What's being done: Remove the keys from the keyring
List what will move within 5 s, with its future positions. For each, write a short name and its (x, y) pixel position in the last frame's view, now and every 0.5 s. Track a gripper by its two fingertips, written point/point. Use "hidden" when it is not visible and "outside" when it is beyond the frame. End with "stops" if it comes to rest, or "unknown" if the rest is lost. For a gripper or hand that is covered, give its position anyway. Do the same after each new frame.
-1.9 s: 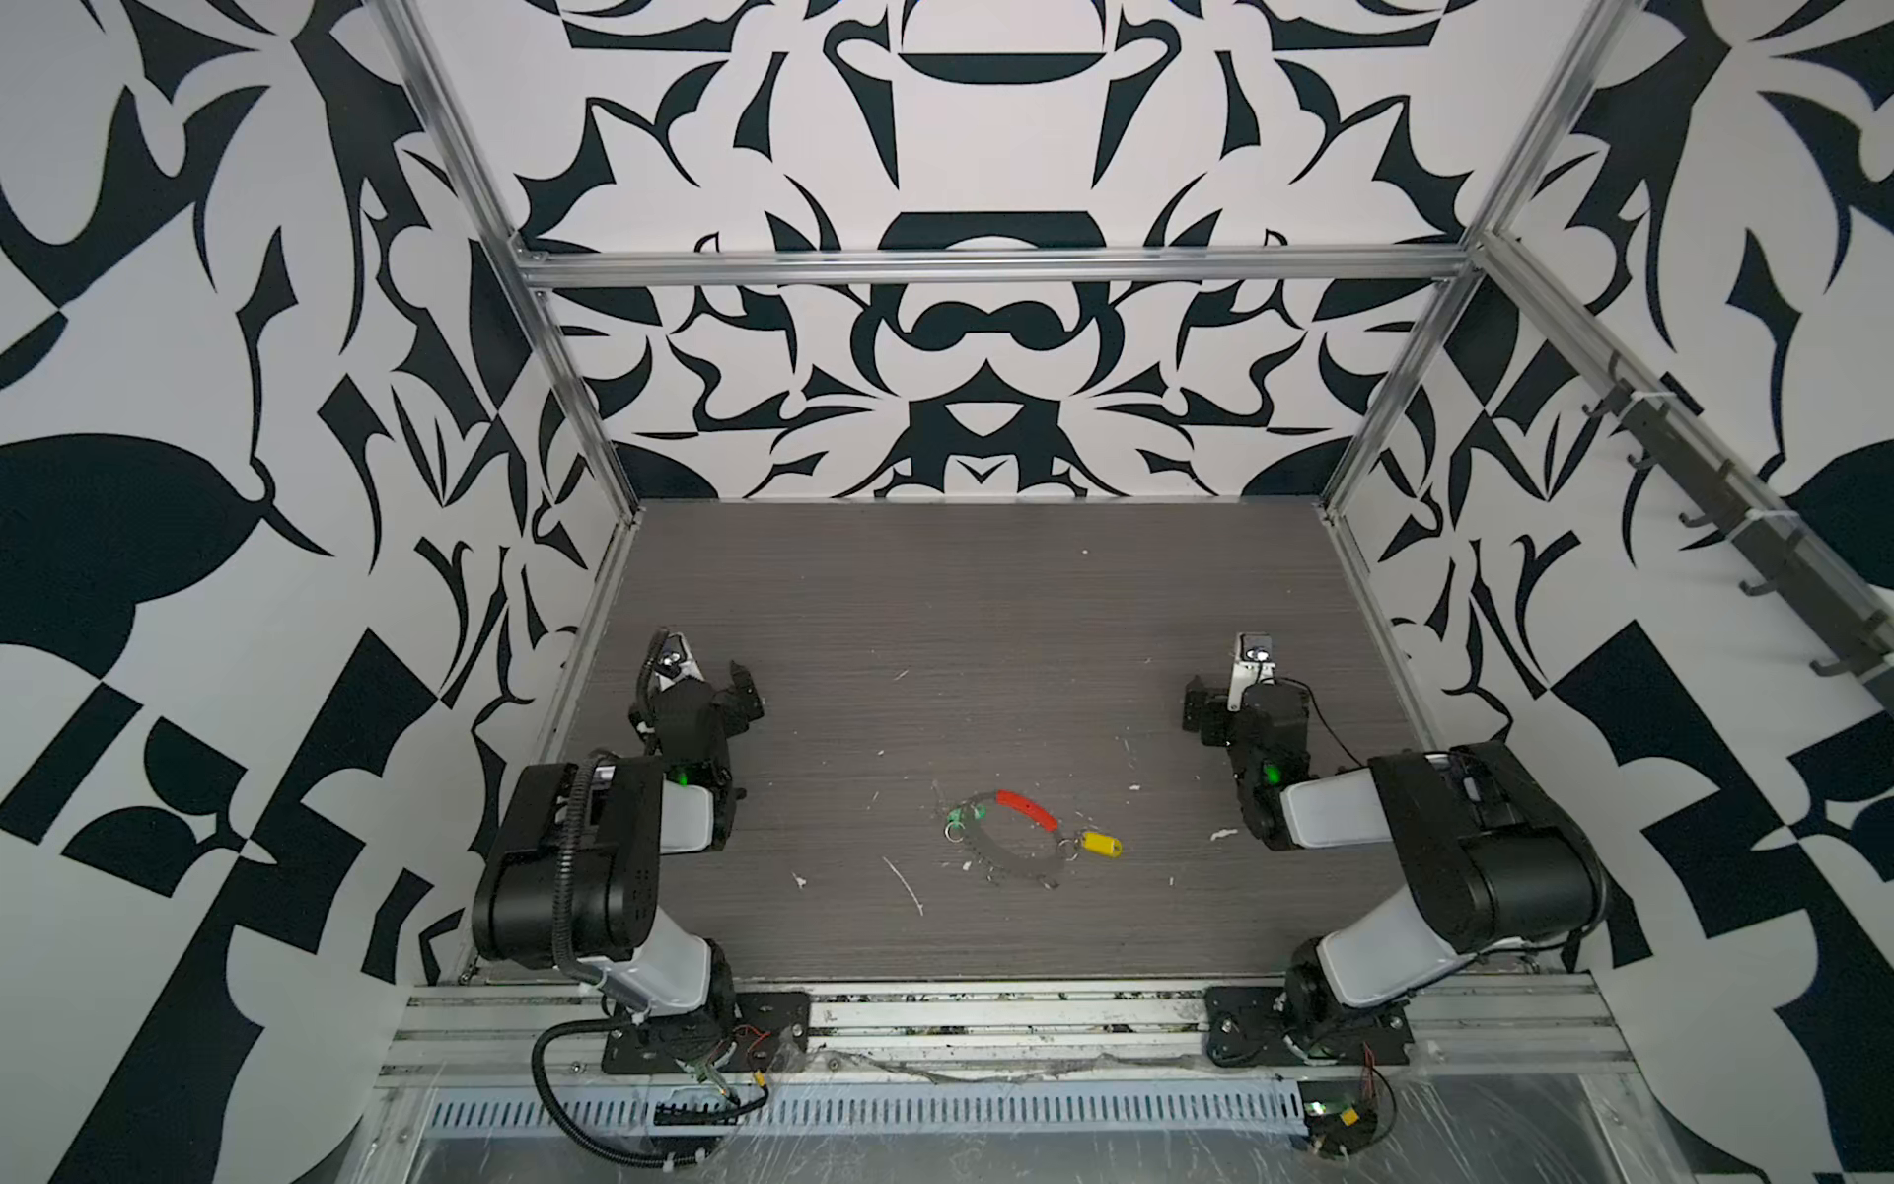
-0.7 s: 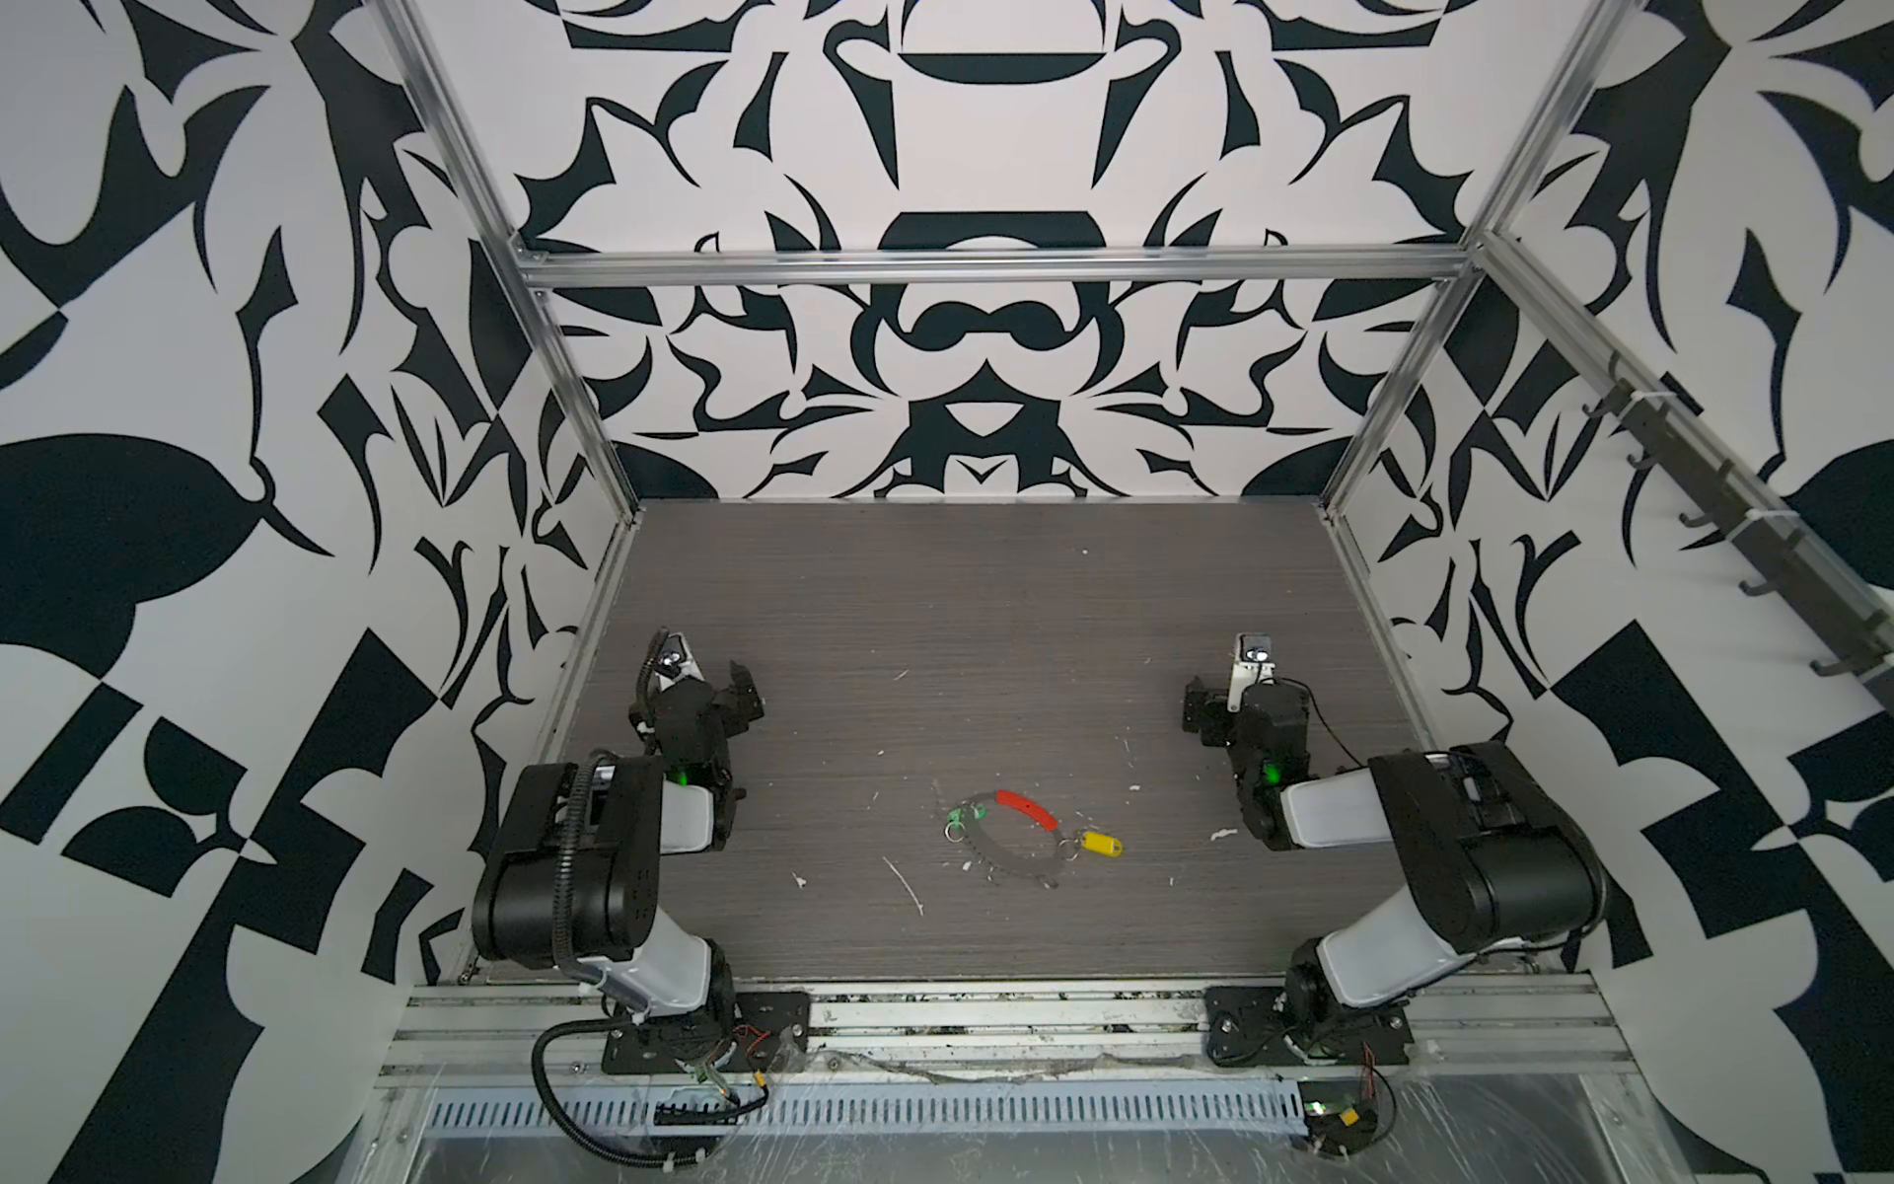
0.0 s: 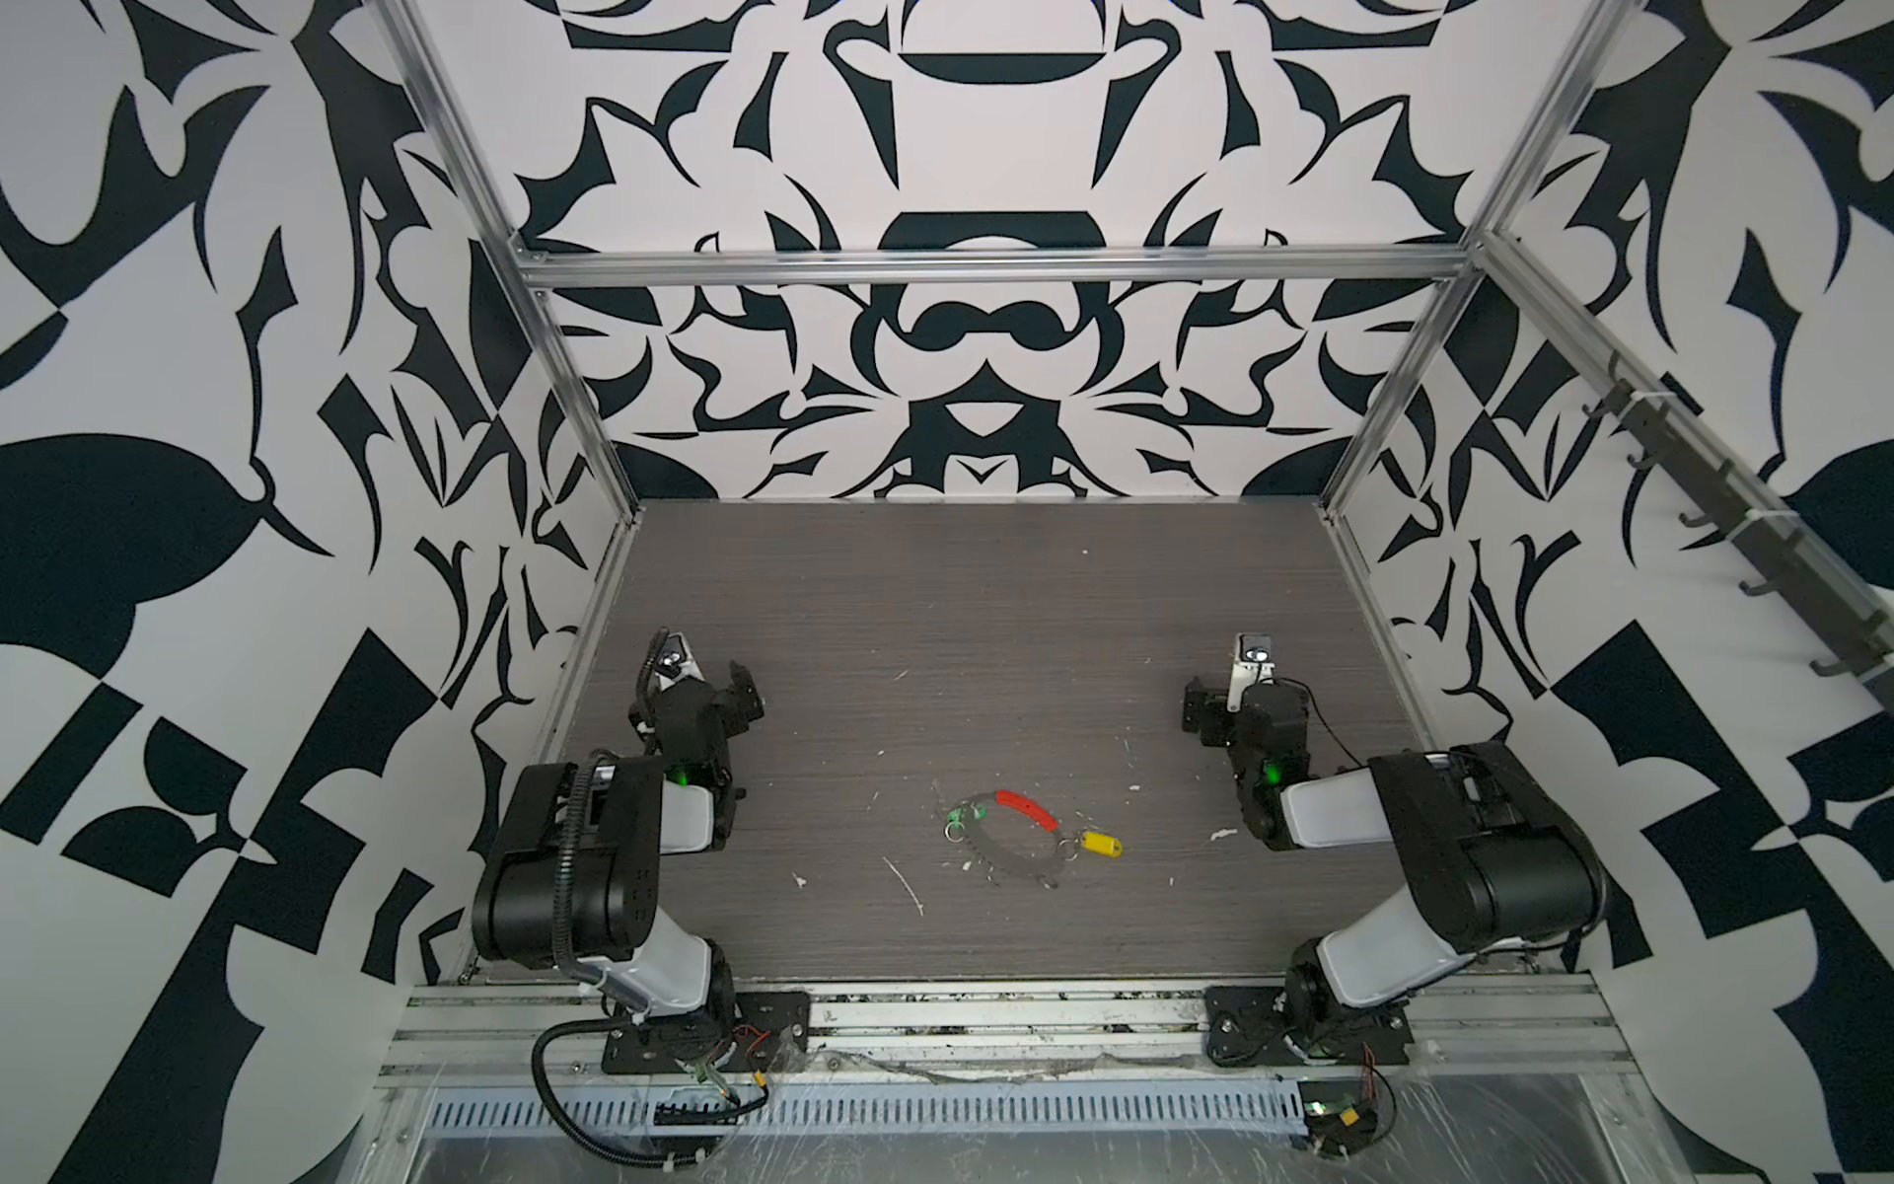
robot's left gripper: (656, 688)/(728, 664) (653, 686)/(725, 661) (625, 638)/(692, 594) (642, 700)/(656, 633) (754, 667)/(780, 621) (874, 736)/(907, 714) (894, 773)/(929, 756) stops
robot's right gripper: (1199, 681)/(1274, 684) (1202, 649)/(1279, 653) (1213, 613)/(1287, 639) (1183, 640)/(1236, 676) (1138, 691)/(1189, 708) (1079, 797)/(1119, 791) (1047, 853)/(1081, 834) (1045, 855)/(1068, 837) (1051, 867)/(1069, 852) (1055, 866)/(1066, 857) (1055, 865)/(1056, 864)

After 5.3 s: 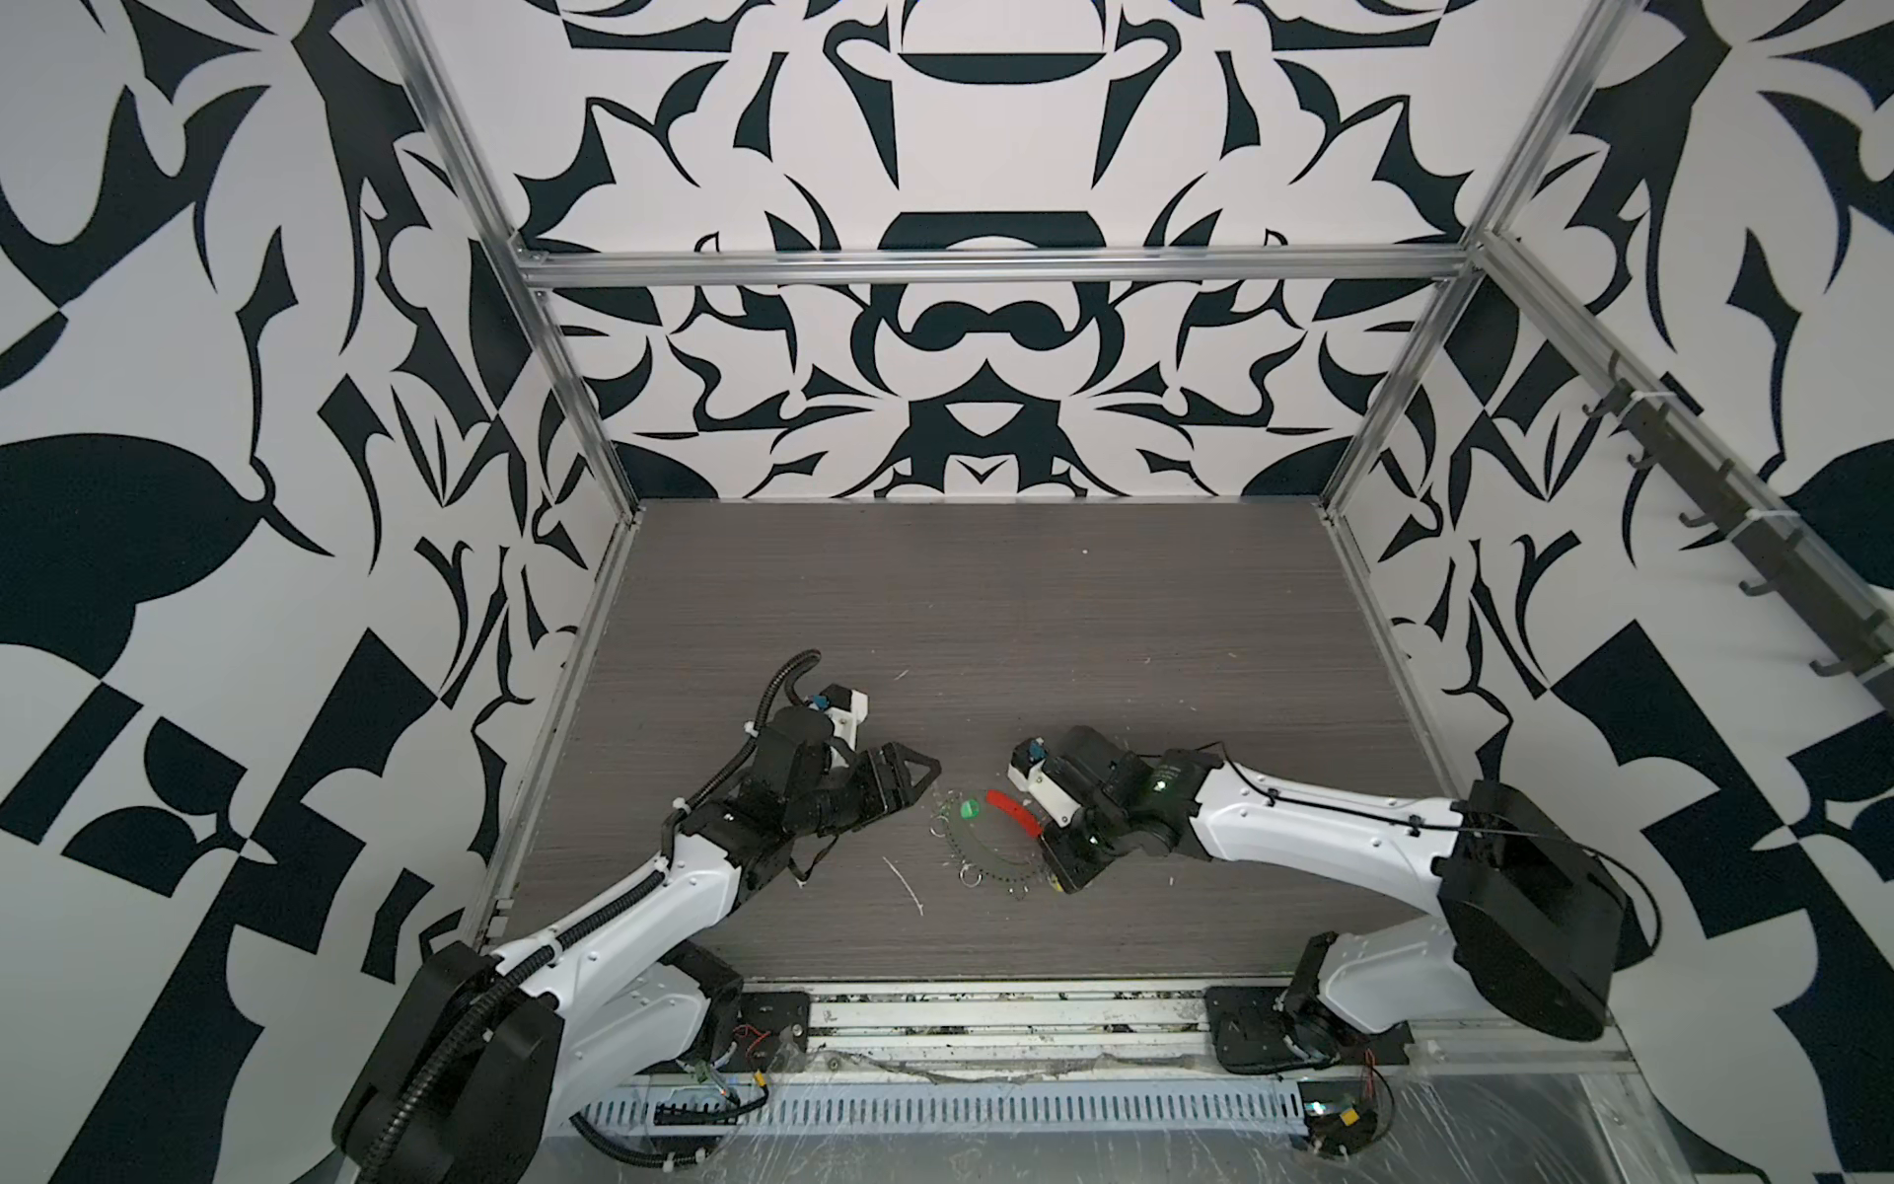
key with yellow tag: (1060, 882) hidden hidden hidden (1012, 835) (1005, 828) (990, 826) (981, 819) stops
key with green tag: (965, 808) (964, 808) (963, 808) (962, 806) (958, 804) (995, 825) (1002, 851) (987, 855) (990, 844) (980, 856) (975, 873)
robot's left gripper: (905, 784)/(938, 767) (906, 783)/(939, 767) (906, 783)/(939, 767) (906, 783)/(939, 766) (903, 755)/(935, 745) (895, 730)/(928, 734) (919, 735)/(938, 745) (952, 765)/(957, 773) (963, 781)/(966, 785) (964, 780)/(970, 788) (954, 765)/(959, 773)
robot's right gripper: (1047, 859)/(1048, 858) (1040, 868)/(1041, 868) (1032, 876)/(1039, 871) (1027, 874)/(1028, 873) (1020, 826)/(1020, 825) (1007, 792)/(1008, 792) (991, 796)/(991, 795) (985, 780)/(985, 780) (989, 768)/(989, 768) (993, 762)/(994, 761) (990, 783)/(990, 782)

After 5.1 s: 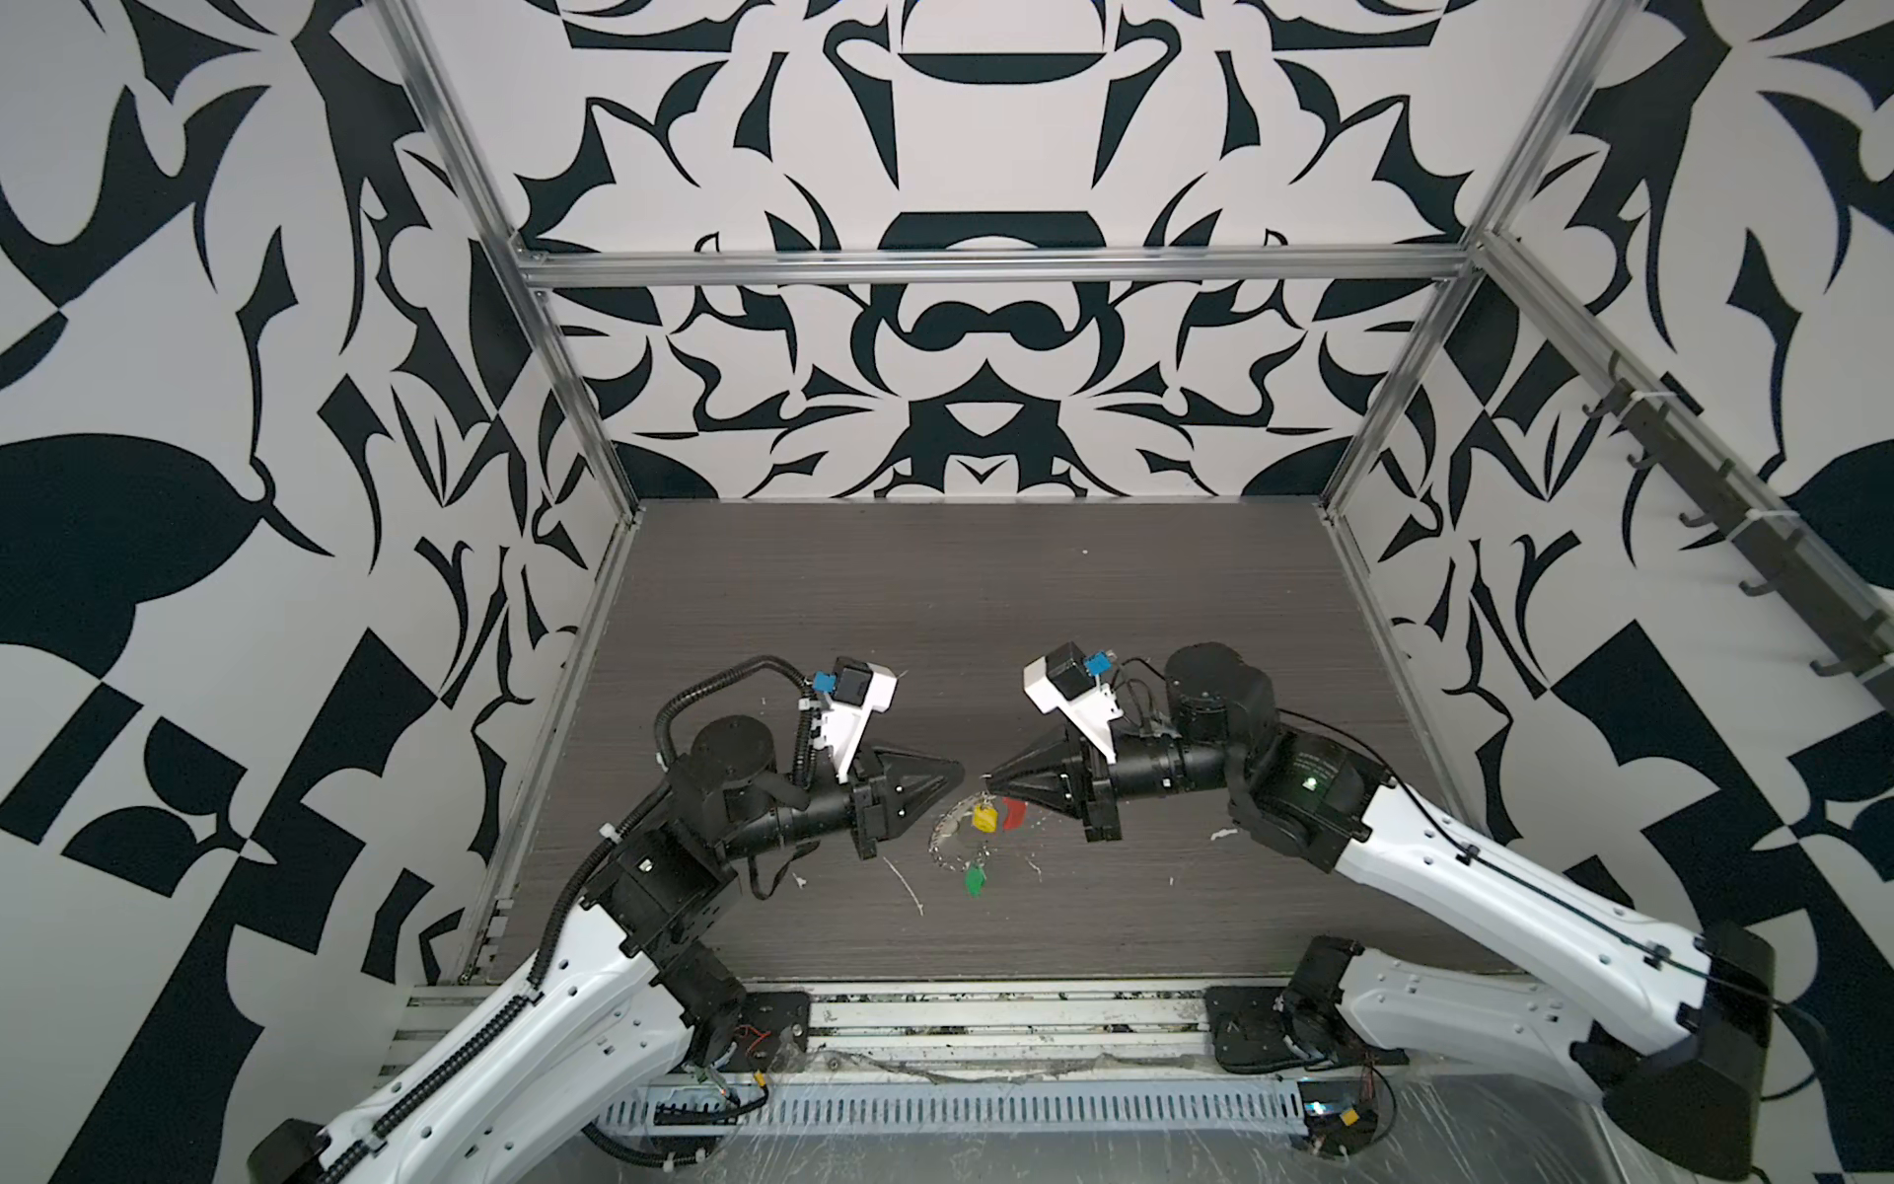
large metal keyring with red grip: (977, 826) (982, 821) (989, 818) (986, 833) (988, 840) (990, 838) (972, 820) (953, 790) stops
key with yellow tag: (983, 814) (980, 809) (975, 802) (984, 821) (991, 835) (990, 833) (976, 809) (957, 777) (945, 763) (938, 761) (950, 775)
key with green tag: (974, 876) (986, 861) (998, 861) (991, 881) (993, 873) (997, 869) (975, 866) (967, 828) (956, 808) stops
robot's left gripper: (958, 769)/(963, 775) (980, 794)/(982, 797) (949, 778)/(962, 795) (958, 776)/(968, 788) (978, 792)/(982, 801) (985, 800)/(986, 801) (973, 775)/(973, 776) (946, 737)/(946, 738) (931, 729)/(931, 729) (925, 725)/(925, 726) (918, 729)/(930, 747)
robot's right gripper: (990, 782)/(990, 781) (988, 763)/(988, 762) (984, 761)/(984, 760) (990, 793)/(990, 792) (992, 805)/(992, 804) (992, 803)/(992, 802) (987, 782)/(989, 763) (973, 734)/(979, 714) (944, 729)/(948, 717) (942, 726)/(943, 721) (954, 735)/(955, 734)

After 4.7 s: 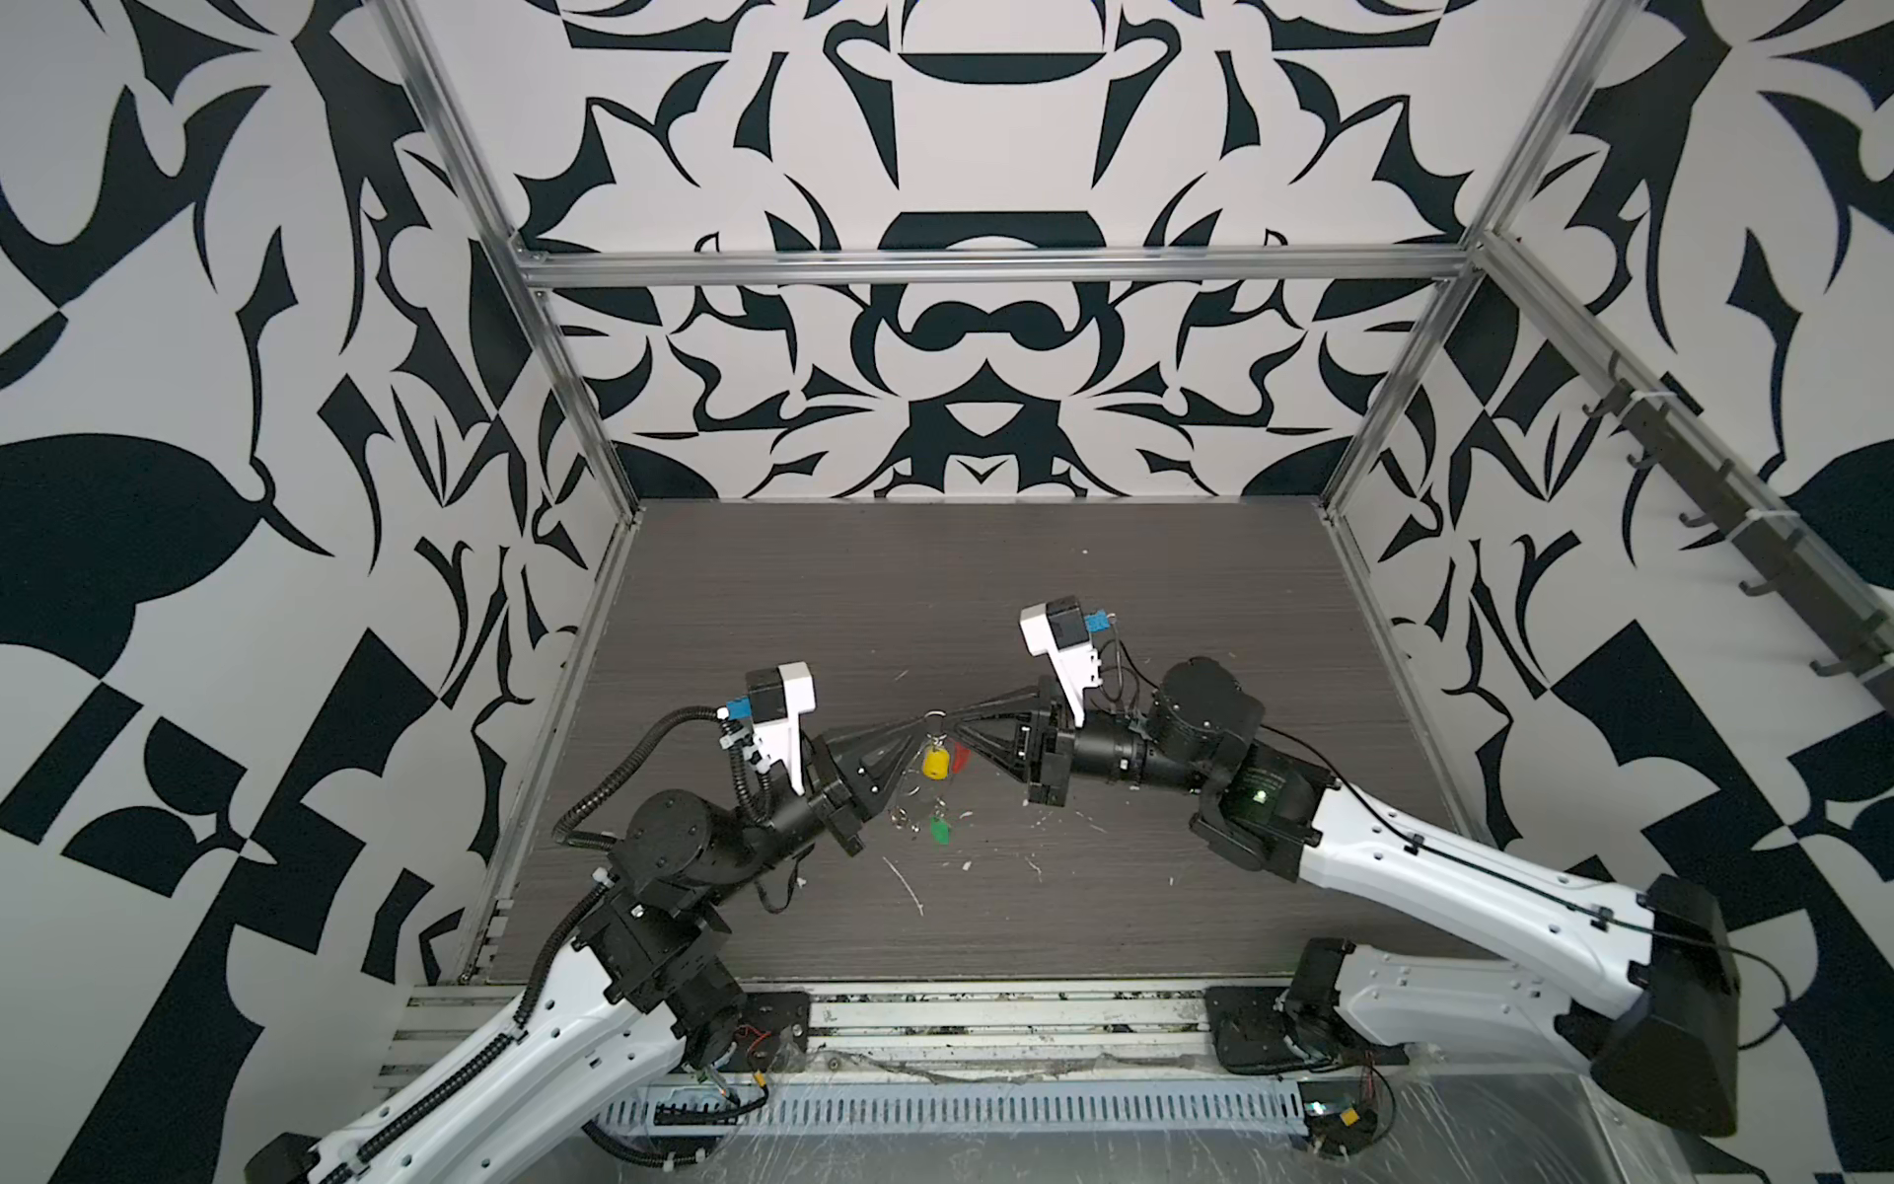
large metal keyring with red grip: (932, 778) (954, 792) (974, 827) (977, 850) (983, 844) (968, 808) (931, 776) (919, 772) (927, 765) (934, 771) (940, 779)
key with yellow tag: (935, 761) (960, 787) (979, 817) (974, 835) (980, 832) (968, 802) (931, 765) (926, 758) (931, 760) stops
key with green tag: (938, 826) (948, 819) (959, 868) (959, 900) (974, 864) (980, 829) (935, 824) (910, 821) (917, 796) (928, 797) (938, 806)
robot's left gripper: (927, 725)/(927, 725) (917, 737)/(932, 761) (956, 776)/(965, 791) (968, 795)/(971, 803) (971, 801)/(972, 804) (951, 771)/(951, 772) (913, 726)/(913, 727) stops
robot's right gripper: (943, 725)/(943, 724) (968, 746)/(968, 745) (982, 788)/(982, 786) (982, 801)/(982, 800) (981, 799)/(981, 798) (971, 788)/(978, 757) (968, 753)/(981, 720) (941, 765)/(949, 729) (933, 773)/(940, 741) (929, 768)/(932, 752) (930, 767)/(930, 765)

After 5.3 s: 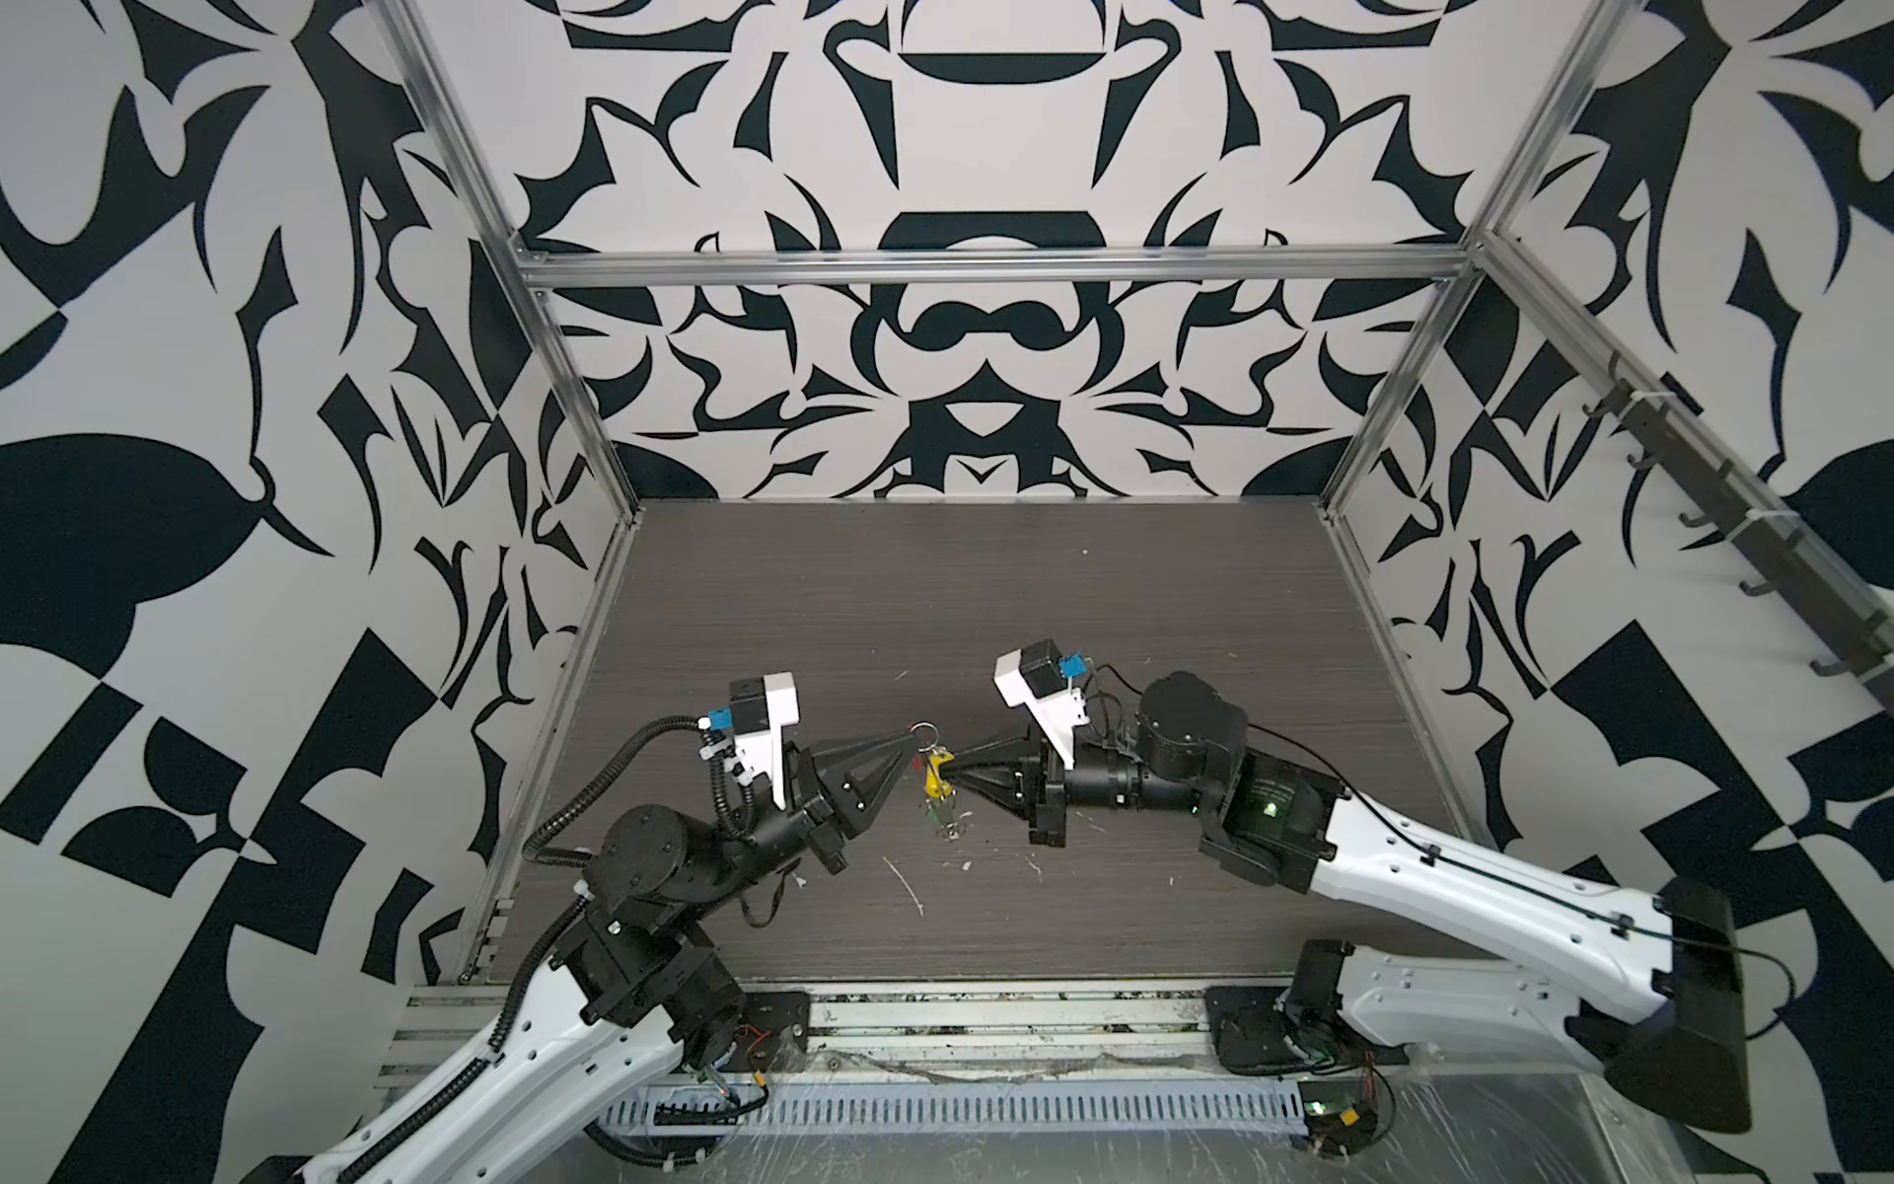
large metal keyring with red grip: (944, 784) (940, 792) (936, 801) (945, 811) (960, 821) (968, 826) (962, 826) (956, 822) (953, 817) (926, 810) (900, 802)
key with yellow tag: (938, 776) (947, 769) (957, 762) (967, 761) (975, 764) (968, 768) (951, 762) hidden hidden hidden hidden
key with green tag: (944, 811) (936, 822) (928, 833) (938, 843) (958, 855) (971, 862) (961, 863) (958, 864) (962, 858) (938, 842) (914, 826)
robot's left gripper: (917, 739)/(917, 739) (917, 749)/(918, 750) (917, 756)/(917, 756) (935, 769)/(935, 770) (956, 783)/(956, 783) (962, 788)/(962, 789) (957, 794)/(957, 794) (959, 781)/(959, 782) (944, 781)/(944, 782) (897, 766)/(897, 767) (888, 763)/(888, 764)
robot's right gripper: (941, 769)/(941, 768) (950, 768)/(951, 767) (960, 755)/(961, 753) (971, 749)/(972, 747) (980, 754)/(981, 752) (974, 764)/(975, 757) (955, 768)/(959, 741) (935, 749)/(940, 721) (911, 739)/(919, 708) (925, 723)/(940, 695) (897, 757)/(908, 734)

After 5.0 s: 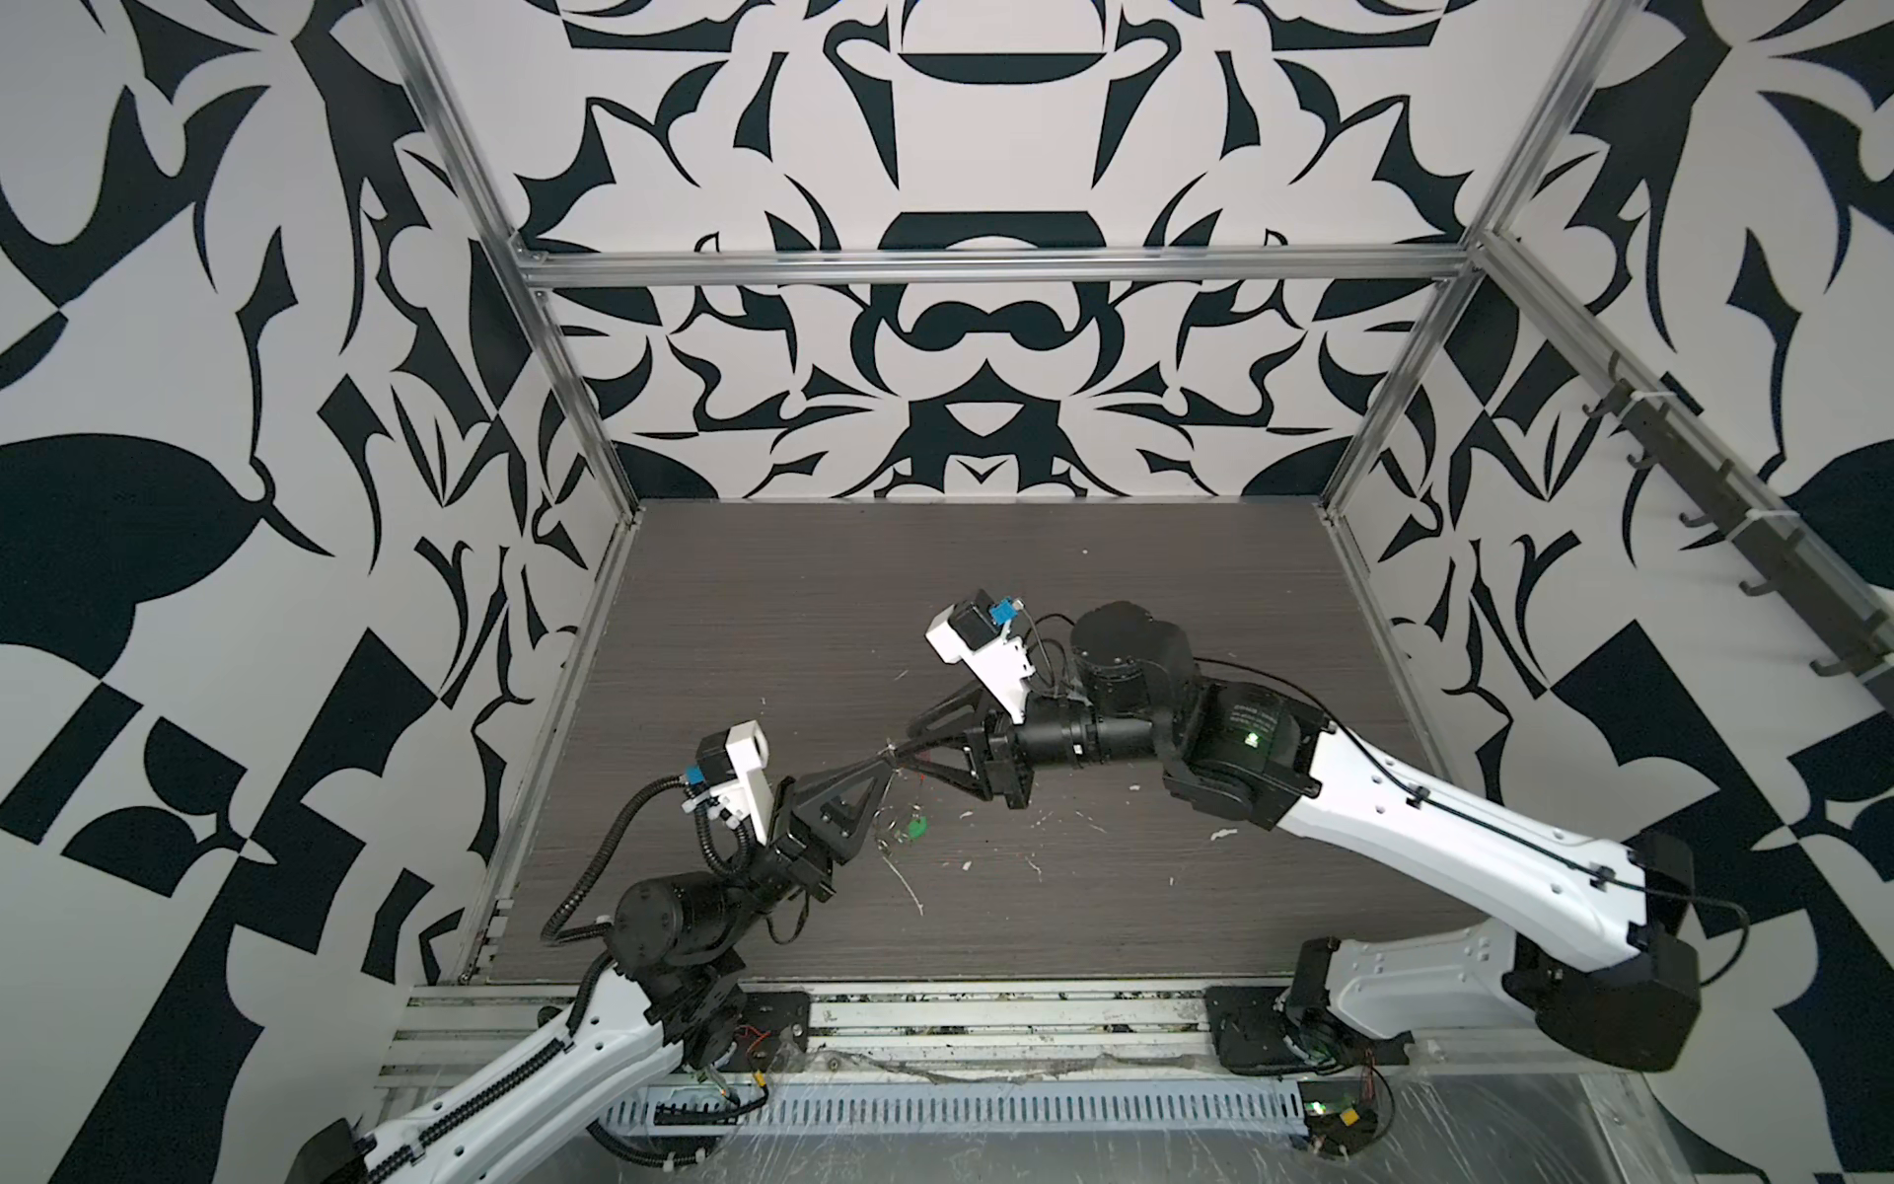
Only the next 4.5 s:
large metal keyring with red grip: (900, 802) (898, 802) (894, 802) (931, 826) (954, 843) (958, 849) (962, 855) (961, 858) (954, 854) (949, 842)
key with green tag: (914, 826) (918, 828) (912, 844) (949, 862) (972, 875) (975, 880) (978, 885) (976, 886) (968, 877) (961, 866)
robot's left gripper: (888, 763)/(888, 764) (882, 764)/(882, 764) (880, 761)/(880, 762) (885, 750)/(891, 778) (898, 762)/(915, 793) (933, 785)/(954, 810) (955, 804)/(968, 832) (959, 806)/(969, 832) (964, 814)/(966, 821) (941, 806)/(942, 809)
robot's right gripper: (897, 757)/(908, 734) (887, 763)/(893, 750) (888, 762)/(888, 761) (922, 777)/(923, 776) (972, 810)/(972, 809) (988, 808)/(988, 807) (981, 816)/(981, 815) (975, 821)/(975, 820) (971, 821)/(971, 821) (969, 800)/(969, 798)

